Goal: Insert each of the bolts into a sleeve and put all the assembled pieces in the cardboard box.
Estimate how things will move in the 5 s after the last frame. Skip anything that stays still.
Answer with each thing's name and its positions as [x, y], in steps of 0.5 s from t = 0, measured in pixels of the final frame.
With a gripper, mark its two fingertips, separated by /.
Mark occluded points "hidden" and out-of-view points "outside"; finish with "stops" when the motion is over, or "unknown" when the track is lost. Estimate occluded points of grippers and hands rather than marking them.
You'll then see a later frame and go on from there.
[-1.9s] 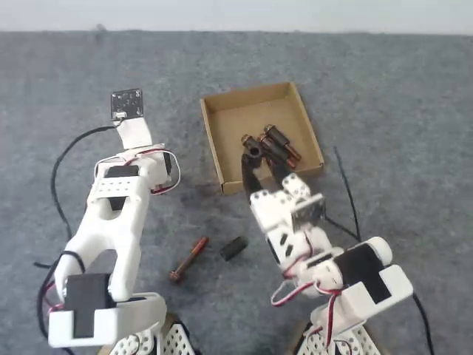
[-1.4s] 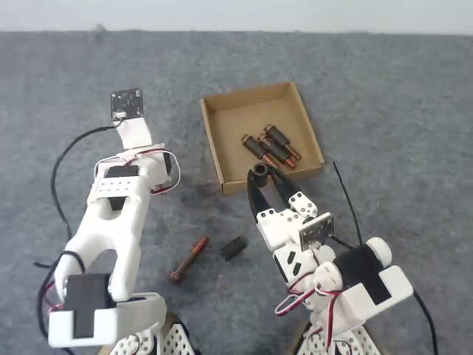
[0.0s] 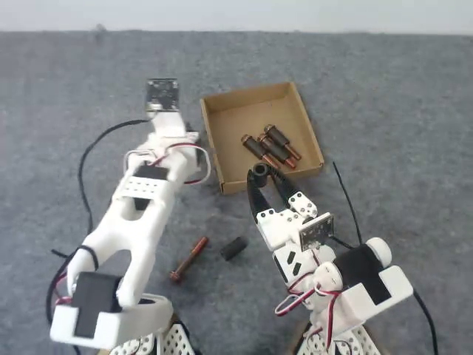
black sleeve: [260, 175] [254, 178] [243, 186] [232, 195] [224, 202] stops
copper bolt: hidden hidden [218, 129] [215, 136] [217, 142] [217, 143] [218, 142] [218, 141] [219, 144] [219, 148] [219, 150]
left gripper: [177, 141]/[186, 141] [202, 129]/[212, 130] [212, 123]/[222, 125] [209, 129]/[220, 131] [211, 136]/[221, 137] [211, 137]/[222, 138] [212, 136]/[222, 137] [212, 135]/[222, 137] [213, 139]/[223, 140] [213, 143]/[223, 145] [213, 145]/[224, 146]
right gripper: [251, 174]/[269, 168] [244, 178]/[263, 171] [233, 187]/[251, 179] [223, 197]/[240, 187] [216, 205]/[232, 193] stops

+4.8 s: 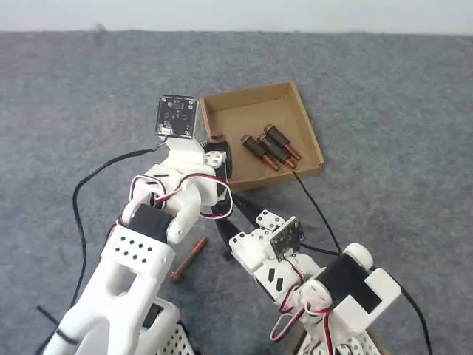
copper bolt: [218, 148] [221, 153] [223, 157] [223, 157] [222, 157] [222, 157] [222, 156] [222, 157] [222, 157] [222, 158] [223, 162]
left gripper: [212, 143]/[222, 144] [215, 148]/[226, 150] [217, 152]/[228, 153] [217, 152]/[227, 153] [217, 152]/[227, 153] [216, 151]/[227, 153] [216, 150]/[226, 152] [216, 151]/[226, 153] [216, 151]/[226, 153] [216, 152]/[226, 155] [217, 156]/[228, 158]

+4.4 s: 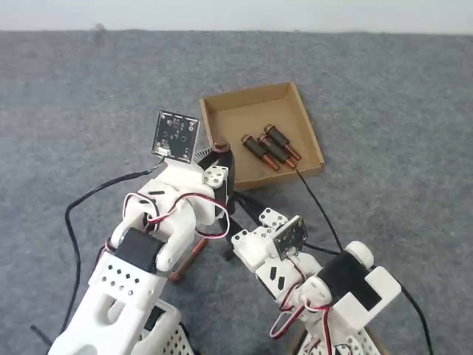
black sleeve: hidden hidden hidden hidden hidden hidden hidden hidden [239, 190] [246, 186] [257, 180]
copper bolt: [222, 158] [223, 161] [225, 169] [225, 170] [232, 171] [236, 180] [236, 181] [237, 185] [238, 189] [246, 186] [257, 180]
left gripper: [216, 152]/[226, 154] [217, 155]/[228, 158] [219, 163]/[229, 166] [220, 165]/[230, 168] [227, 166]/[237, 170] [230, 175]/[240, 179] [229, 176]/[241, 181] [221, 176]/[244, 188] [212, 176]/[246, 195] [190, 166]/[227, 177] [137, 172]/[145, 172]
right gripper: [217, 204]/[234, 193] [219, 203]/[236, 192] [222, 200]/[239, 189] [223, 199]/[240, 188] [228, 193]/[245, 184] [229, 192]/[247, 183] [229, 192]/[247, 183] [230, 191]/[248, 182] [231, 190]/[249, 181] [237, 184]/[256, 177] [248, 177]/[268, 172]

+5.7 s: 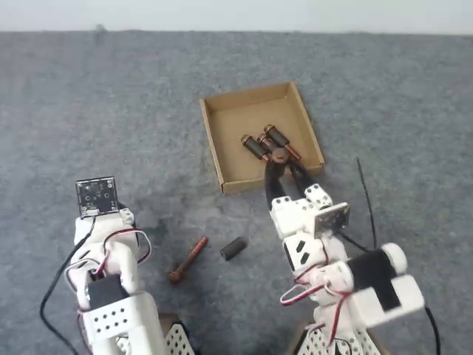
black sleeve: [279, 165] [287, 149] [295, 134] hidden hidden hidden hidden [299, 140] stops
copper bolt: [279, 166] [288, 152] [296, 139] hidden hidden hidden hidden [302, 146] stops
right gripper: [269, 163]/[288, 159] [278, 150]/[296, 146] [287, 138]/[303, 132] [292, 139]/[308, 133] [290, 142]/[308, 135] [293, 152]/[311, 144] [290, 176]/[307, 164] [259, 243]/[266, 225] [241, 263]/[239, 243] [238, 260]/[232, 241] [237, 258]/[230, 241]

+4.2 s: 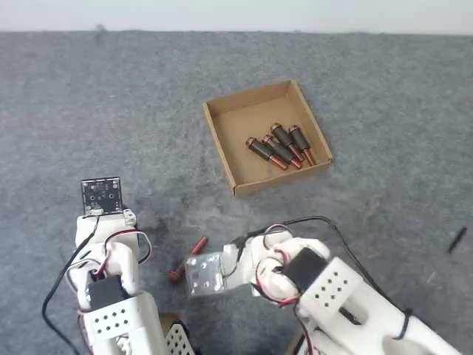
left gripper: [115, 205]/[123, 204] [115, 205]/[123, 204] [115, 205]/[123, 204] [115, 205]/[123, 204] [115, 205]/[123, 204] [115, 205]/[123, 204] [109, 202]/[117, 201] [99, 198]/[107, 197] [132, 206]/[142, 208] [172, 224]/[186, 229] [181, 243]/[199, 252]
right gripper: [239, 261]/[234, 241] [238, 259]/[232, 241] [237, 258]/[230, 241] [235, 253]/[228, 239] [240, 232]/[243, 220] [283, 205]/[296, 198] [325, 199]/[339, 197] [348, 206]/[363, 206] [358, 209]/[372, 210] stops

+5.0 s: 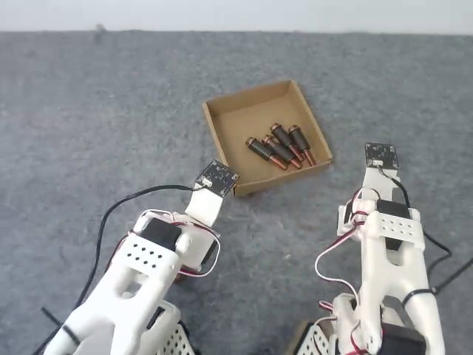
copper bolt: [188, 260] [188, 260] [188, 260] [186, 256] [184, 252] [191, 239] [206, 221] [210, 218] stops
left gripper: [181, 243]/[199, 252] [180, 248]/[195, 257] [178, 254]/[192, 262] [178, 251]/[190, 259] [179, 248]/[188, 256] [185, 236]/[191, 244] [195, 217]/[198, 228] [194, 211]/[200, 223] [189, 209]/[201, 219] [189, 213]/[202, 219] [188, 217]/[203, 218]

